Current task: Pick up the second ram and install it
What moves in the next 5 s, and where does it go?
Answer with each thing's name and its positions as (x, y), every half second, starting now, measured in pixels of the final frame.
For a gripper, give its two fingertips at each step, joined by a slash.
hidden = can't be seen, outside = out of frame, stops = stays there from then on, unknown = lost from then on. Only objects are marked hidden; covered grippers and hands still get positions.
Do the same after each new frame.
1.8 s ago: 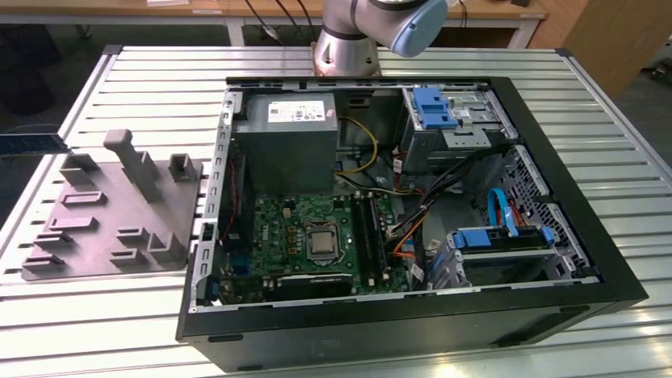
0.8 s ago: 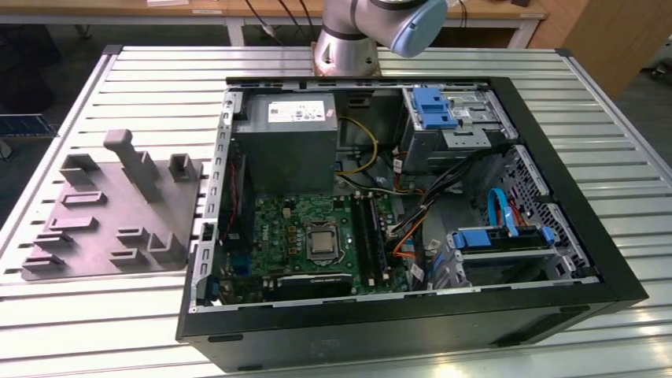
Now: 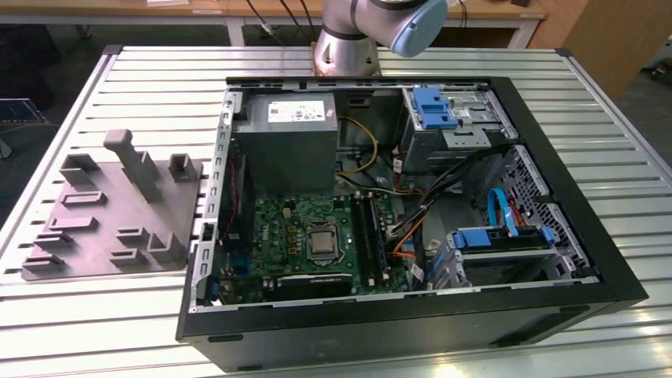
blue RAM stick: (0, 111) (0, 111) (0, 111) (0, 110) (5, 110) (16, 110) (34, 109) (53, 109) (75, 109) (99, 109) (124, 109)
gripper: outside outside outside outside outside (9, 122)/(8, 123) (27, 121)/(26, 122) (45, 120)/(44, 121) (66, 119)/(65, 120) (92, 118)/(91, 119) (117, 117)/(116, 118)

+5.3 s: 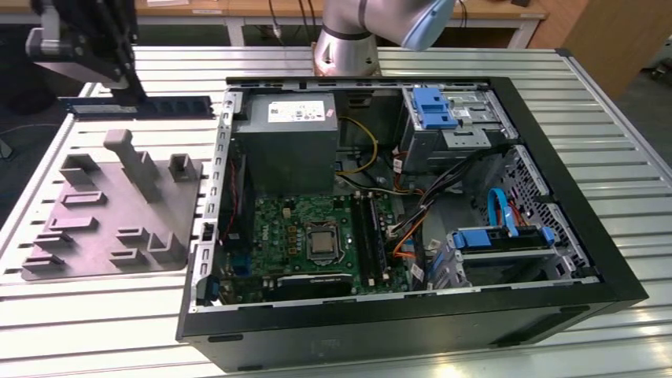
blue RAM stick: (139, 108) (164, 108) (188, 107) (211, 107) (235, 106) (258, 105) (273, 107) (282, 109) (292, 112) (302, 115) (311, 120)
gripper: (132, 116)/(131, 117) (157, 115)/(157, 116) (182, 114)/(181, 115) (206, 113)/(206, 114) (230, 112)/(230, 113) (254, 111)/(254, 112) (275, 110)/(275, 111) (294, 109)/(294, 110) (299, 110)/(299, 111) (301, 116)/(301, 117) (312, 124)/(312, 125)

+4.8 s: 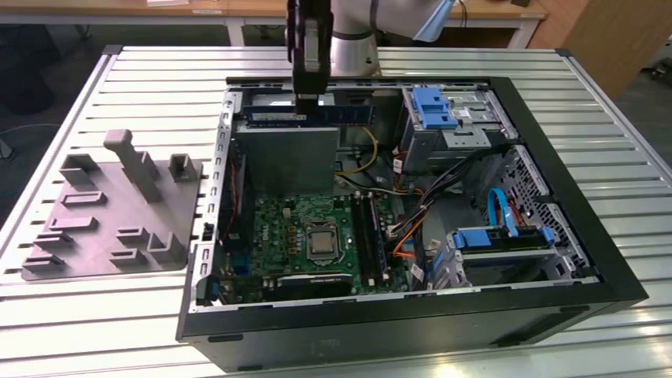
blue RAM stick: (308, 117) (316, 124) (323, 132) (331, 139) (339, 147) (341, 152) (342, 157) stops
gripper: (306, 120)/(306, 121) (321, 128)/(321, 129) (332, 135)/(333, 136) (334, 143)/(334, 144) (338, 151)/(338, 152) (341, 157)/(341, 158) (343, 162)/(343, 163) stops

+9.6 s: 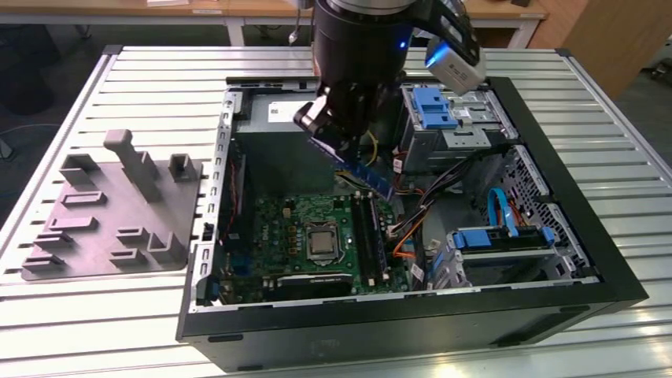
blue RAM stick: (351, 165) (351, 166) (352, 167) (352, 168) (352, 169) (352, 170) (353, 171) (352, 172) (352, 173) (355, 179) (358, 184)
gripper: (348, 163)/(347, 164) (348, 163)/(347, 164) (349, 164)/(348, 164) (350, 164)/(349, 164) (351, 164)/(349, 165) (351, 165)/(350, 165) (352, 165)/(351, 165) (353, 166)/(351, 166) (353, 167)/(352, 167) (353, 170)/(352, 170) (354, 177)/(353, 177)

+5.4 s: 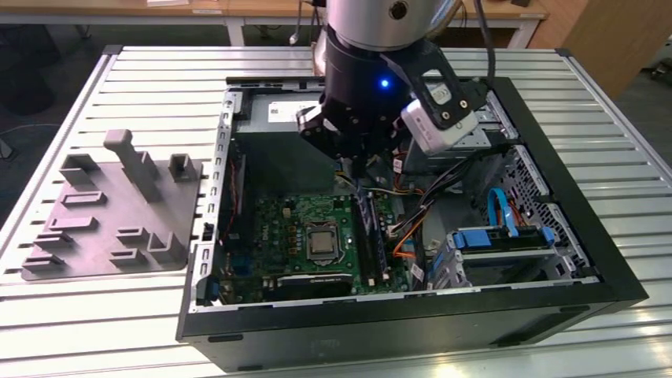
blue RAM stick: (360, 188) (362, 192) (363, 196) (364, 200) (365, 203) (365, 207) (367, 212) (370, 217) (370, 221) (371, 224) (371, 228)
gripper: (360, 180)/(358, 180) (365, 186)/(363, 186) (366, 189)/(365, 189) (366, 190)/(365, 190) (366, 194)/(365, 195) (366, 199)/(365, 199) (369, 202)/(368, 202) (374, 204)/(373, 205) (375, 208)/(374, 208) (375, 212)/(374, 212) (374, 216)/(373, 216)

